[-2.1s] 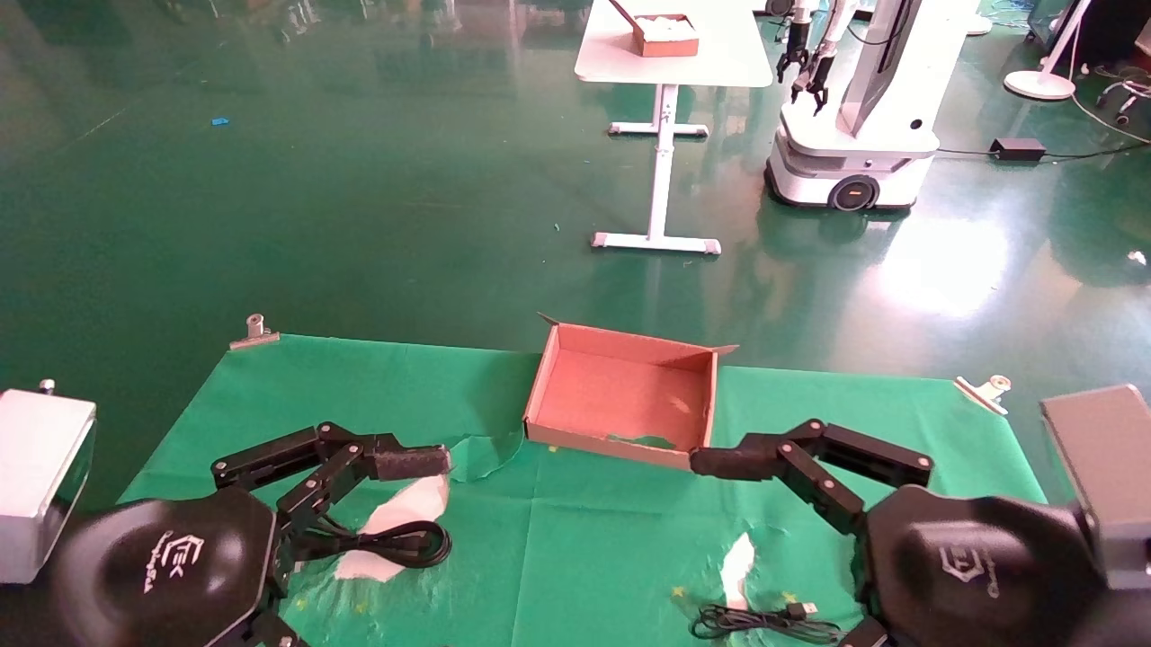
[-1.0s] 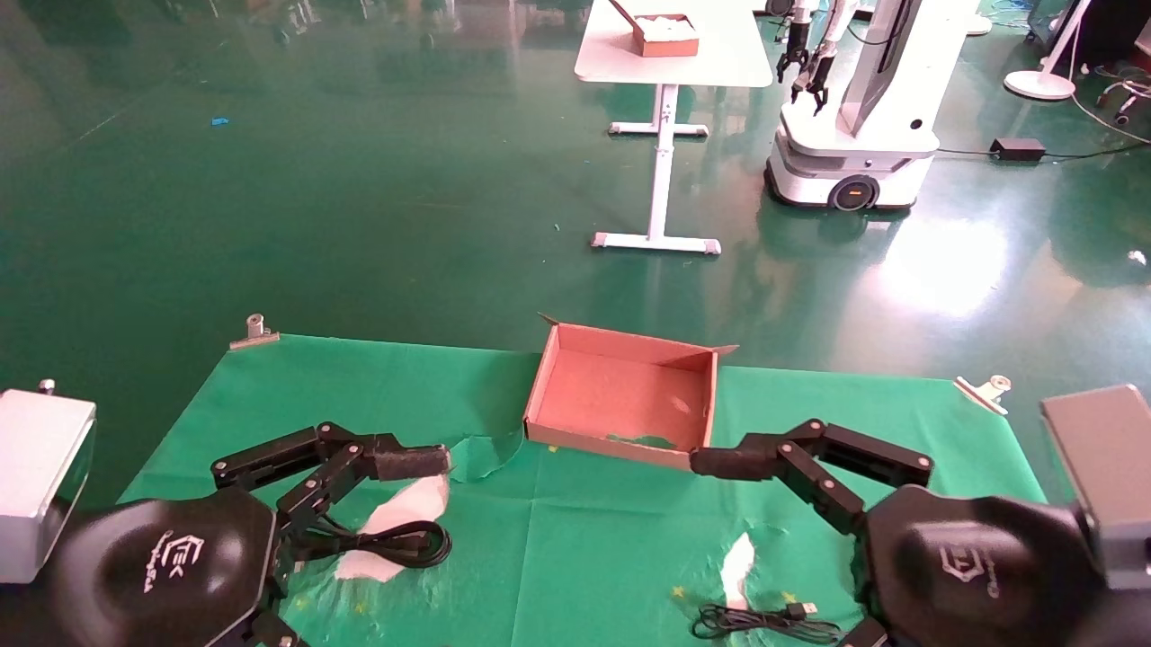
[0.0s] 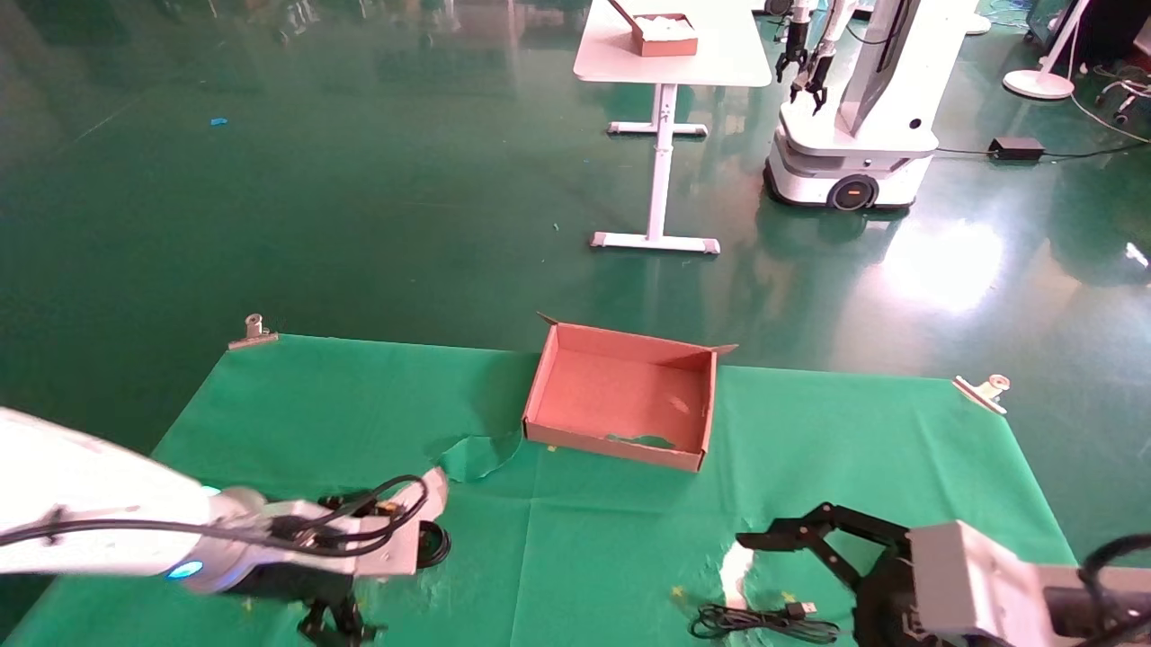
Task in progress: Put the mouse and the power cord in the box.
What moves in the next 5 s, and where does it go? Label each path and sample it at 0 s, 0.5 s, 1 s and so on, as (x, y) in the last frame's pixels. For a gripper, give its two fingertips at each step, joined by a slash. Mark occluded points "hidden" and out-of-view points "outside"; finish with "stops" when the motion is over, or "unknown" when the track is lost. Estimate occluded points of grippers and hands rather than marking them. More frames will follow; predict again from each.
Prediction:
robot's left gripper: (370, 627)/(384, 548) (364, 573)/(373, 503) (369, 567)/(377, 498) (369, 567)/(378, 498) (369, 567)/(377, 498) (370, 564)/(378, 502) (375, 553)/(379, 514) (377, 541)/(379, 526) stops
robot's right gripper: outside/(759, 538) outside/(803, 540) outside/(806, 564) (777, 632)/(775, 550) (770, 614)/(766, 537) (769, 612)/(765, 541) (765, 602)/(763, 553) (762, 588)/(761, 568) (763, 588)/(762, 567) (768, 603)/(766, 556) (775, 614)/(772, 544)

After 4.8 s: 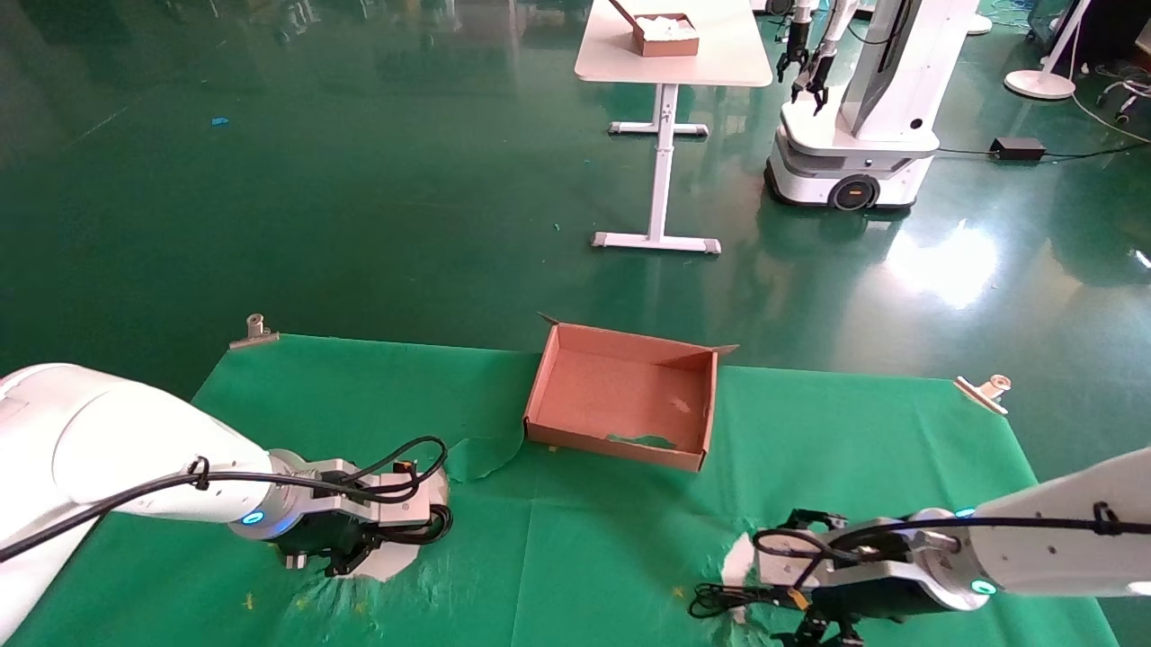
black bundled power cord: (369, 528) (369, 528) (369, 528) (369, 526) (379, 496) (418, 464) (502, 430) (586, 395) (600, 399) stops
black wired mouse: (899, 580) (899, 580) (899, 580) (897, 578) (870, 548) (863, 503) (883, 435) (904, 368) (869, 350) (743, 380) (674, 401)
robot's left gripper: (378, 539)/(379, 528) (378, 539)/(379, 528) (378, 539)/(379, 528) (378, 539)/(379, 528) (381, 532)/(381, 522) (494, 423)/(493, 415) (597, 380)/(598, 373) (597, 390)/(599, 382) (561, 363)/(564, 339) (460, 333)/(455, 285) (457, 350)/(451, 289)
robot's right gripper: (773, 611)/(770, 548) (777, 616)/(773, 544) (775, 611)/(771, 555) (771, 593)/(769, 567) (781, 517)/(782, 510) (860, 364)/(864, 359) (951, 279)/(955, 275) (942, 244)/(946, 239) (891, 222)/(895, 217) (752, 251)/(756, 246) (645, 327)/(648, 323)

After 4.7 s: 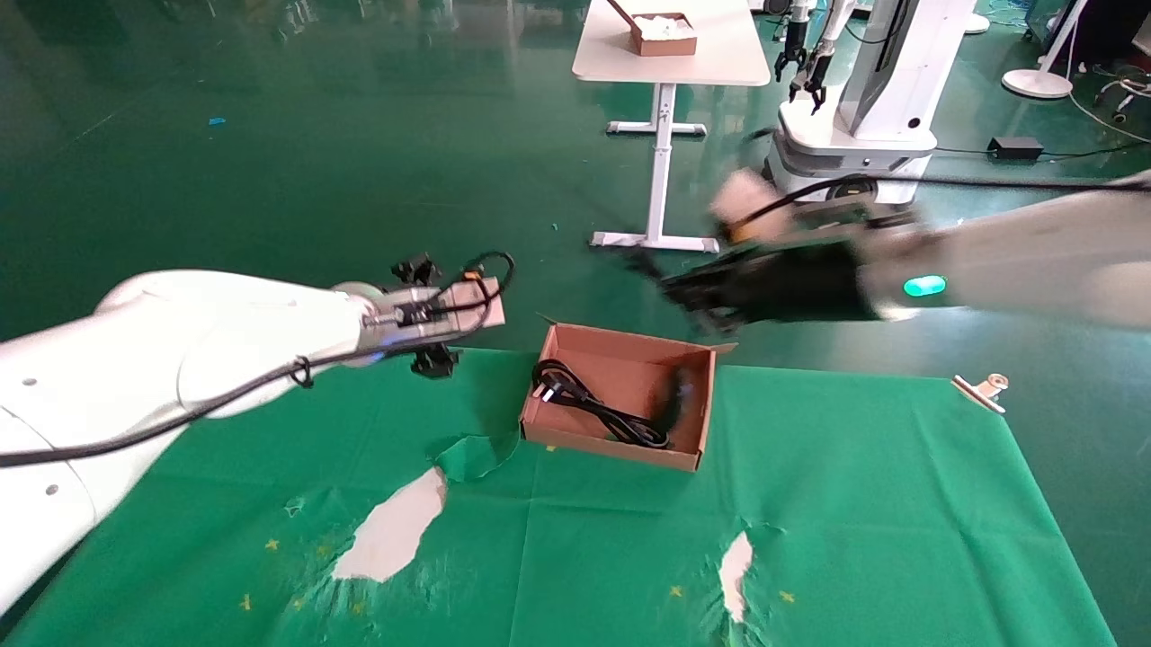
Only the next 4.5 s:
robot's left gripper: (458, 345)/(452, 291) (457, 350)/(450, 288) (456, 351)/(450, 288) (456, 351)/(449, 289) (458, 367)/(450, 306) (488, 472)/(468, 412) (530, 537)/(503, 474) (534, 557)/(508, 476) (456, 619)/(449, 476) outside/(423, 488)
robot's right gripper: (687, 284)/(689, 279) (645, 338)/(648, 333) (646, 340)/(652, 327) (637, 350)/(658, 317) (640, 361)/(676, 311) (657, 393)/(695, 325) (682, 509)/(706, 397) (702, 619)/(711, 464) stops

